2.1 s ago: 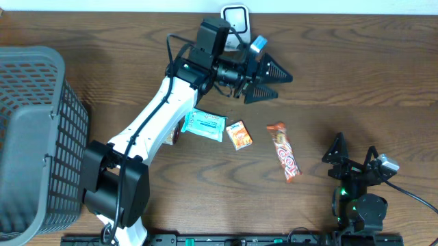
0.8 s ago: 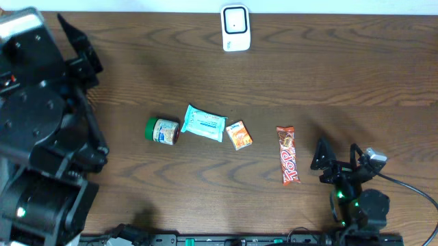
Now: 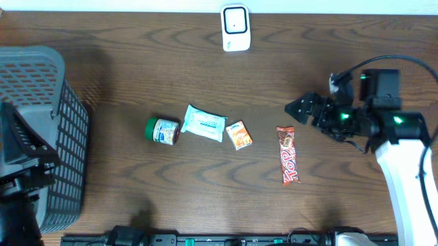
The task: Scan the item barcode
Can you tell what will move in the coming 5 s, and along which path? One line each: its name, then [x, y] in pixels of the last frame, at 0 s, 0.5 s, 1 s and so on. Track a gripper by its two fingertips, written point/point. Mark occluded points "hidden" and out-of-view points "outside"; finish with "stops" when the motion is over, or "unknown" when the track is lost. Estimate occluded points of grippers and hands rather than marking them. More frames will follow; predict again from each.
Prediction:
red candy bar: [288, 155] [288, 155] [288, 155] [296, 155] hidden [291, 129] [280, 139] [280, 139] [269, 150] [250, 169] [242, 180]
robot's left gripper: outside/[12, 101] outside/[28, 90] stops
robot's right gripper: [287, 111]/[311, 127] [295, 119]/[318, 132] [276, 136]/[296, 138] [291, 135]/[291, 135] [326, 98]/[326, 98] [266, 119]/[277, 120] [242, 147]/[257, 146] [297, 114]/[297, 114] [287, 131]/[287, 131] [253, 160]/[253, 160] [232, 175]/[232, 175]

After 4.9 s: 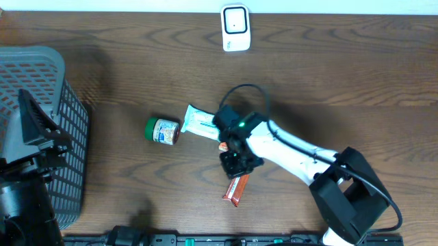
red candy bar: [242, 180] [242, 180] [239, 181] [253, 173] [259, 169] [261, 171] [263, 172] [262, 172] [259, 166] [262, 148] [274, 130]
robot's right gripper: [234, 174]/[234, 174] [236, 177]/[236, 177] [238, 185]/[238, 185] [246, 173]/[246, 173] [261, 155]/[261, 155] [251, 180]/[251, 180] [231, 146]/[255, 143] [254, 151]/[278, 156] [257, 154]/[258, 154] [260, 139]/[260, 139] [288, 119]/[288, 119]

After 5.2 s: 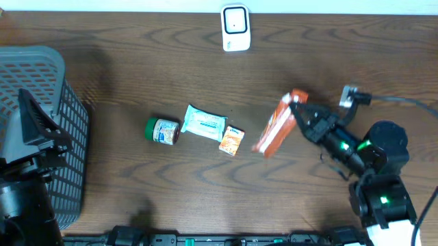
red candy bar: [280, 123] hidden hidden [246, 18] hidden hidden [379, 22] [388, 42] [402, 85] [409, 133] [409, 133]
robot's right gripper: [291, 100]/[291, 100] [283, 35]/[283, 35] outside [231, 3]/[231, 3] outside outside outside [434, 50]/[434, 50] [420, 78]/[420, 78] [409, 99]/outside [323, 34]/[354, 42]

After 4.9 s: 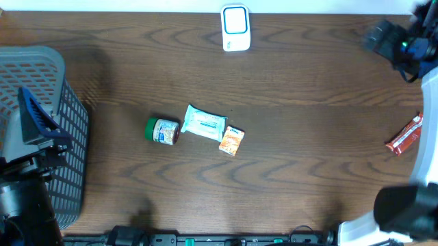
small orange packet: [232, 141] [232, 141] [232, 141] [229, 148] [229, 149] [229, 149] [229, 149] [229, 148] [230, 147] [233, 138] [231, 132]
robot's right gripper: [360, 33]/[392, 49] [241, 107]/[247, 104] [249, 118]/[249, 118] [242, 139]/[242, 139] [242, 147]/[244, 147] [205, 139]/[235, 127] [215, 147]/[243, 134] [217, 153]/[241, 142] [219, 150]/[238, 142] [215, 137]/[235, 135] [223, 134]/[240, 139]

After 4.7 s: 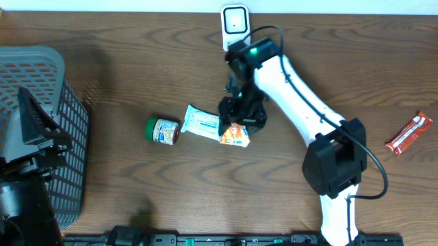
small orange packet: [235, 135] [229, 130] hidden hidden hidden hidden hidden [404, 124] stops
robot's left gripper: outside/[27, 87] outside/[29, 88] outside/[38, 92] outside/[38, 92] outside/[38, 92] outside/[37, 91] outside/[25, 100] stops
robot's right gripper: [221, 134]/[241, 136] [216, 125]/[229, 130] [214, 45]/[222, 46] outside [233, 14]/[243, 14] [292, 15]/[305, 17] [402, 88]/[414, 94] [397, 110]/[423, 133] [310, 51]/[339, 65] [208, 97]/[232, 101] [210, 119]/[230, 121]

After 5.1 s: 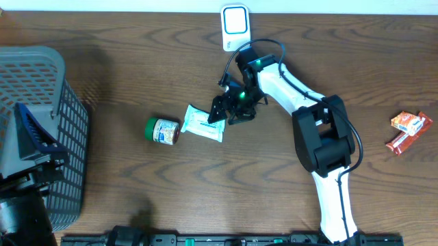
light teal wipes pack: [204, 123] [202, 125] [220, 120] [222, 120] [222, 120] [221, 129] [273, 81] [270, 102] [245, 139] [246, 143] [246, 143]
robot's right gripper: [210, 122]/[228, 123] [213, 123]/[213, 123] [265, 98]/[265, 98] [236, 92]/[268, 82] [225, 100]/[247, 93] [232, 127]/[232, 127] [289, 81]/[289, 81] [284, 118]/[284, 118] [230, 159]/[250, 143] [249, 126]/[249, 126] [219, 154]/[219, 154]

